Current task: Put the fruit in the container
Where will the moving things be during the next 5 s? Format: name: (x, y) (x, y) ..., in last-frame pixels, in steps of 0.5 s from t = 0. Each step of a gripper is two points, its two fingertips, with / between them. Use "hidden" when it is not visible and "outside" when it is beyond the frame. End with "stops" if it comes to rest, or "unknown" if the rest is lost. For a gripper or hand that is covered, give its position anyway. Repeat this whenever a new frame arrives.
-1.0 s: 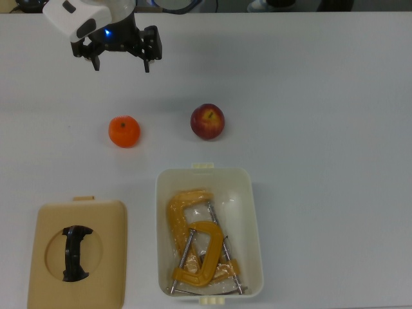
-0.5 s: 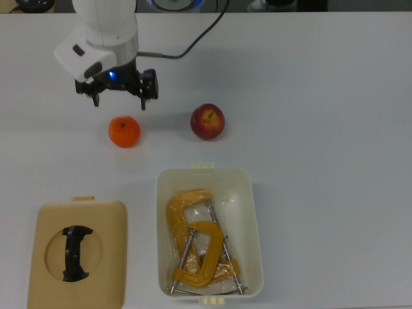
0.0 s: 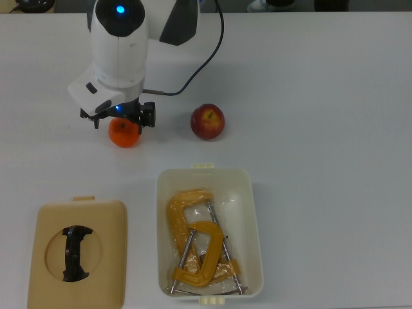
orange: (124, 131) (124, 131) (126, 130) (135, 124) (165, 162) (187, 198) (193, 208) stops
red apple: (207, 122) (207, 122) (207, 122) (207, 122) (207, 122) hidden (207, 122) (207, 122) (207, 122) (209, 124) (206, 139)
gripper: (100, 126)/(140, 132) (111, 131)/(146, 138) (111, 132)/(142, 139) (114, 116)/(151, 125) (143, 151)/(176, 167) (174, 180)/(208, 200) (162, 143)/(204, 158) (179, 113)/(219, 119) (192, 122)/(227, 130) (193, 123)/(225, 129) (192, 130)/(230, 141)

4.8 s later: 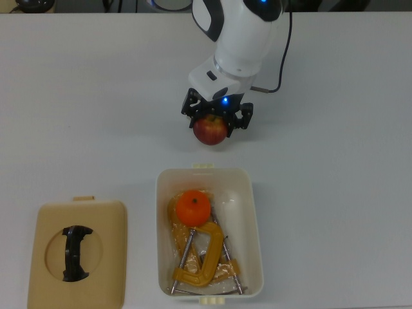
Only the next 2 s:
red apple: (210, 127) (201, 151) (194, 173) (192, 190) (192, 190)
gripper: (195, 126)/(228, 134) (188, 135)/(228, 149) (176, 170)/(212, 191) (167, 164)/(205, 186) (131, 76)/(177, 83)

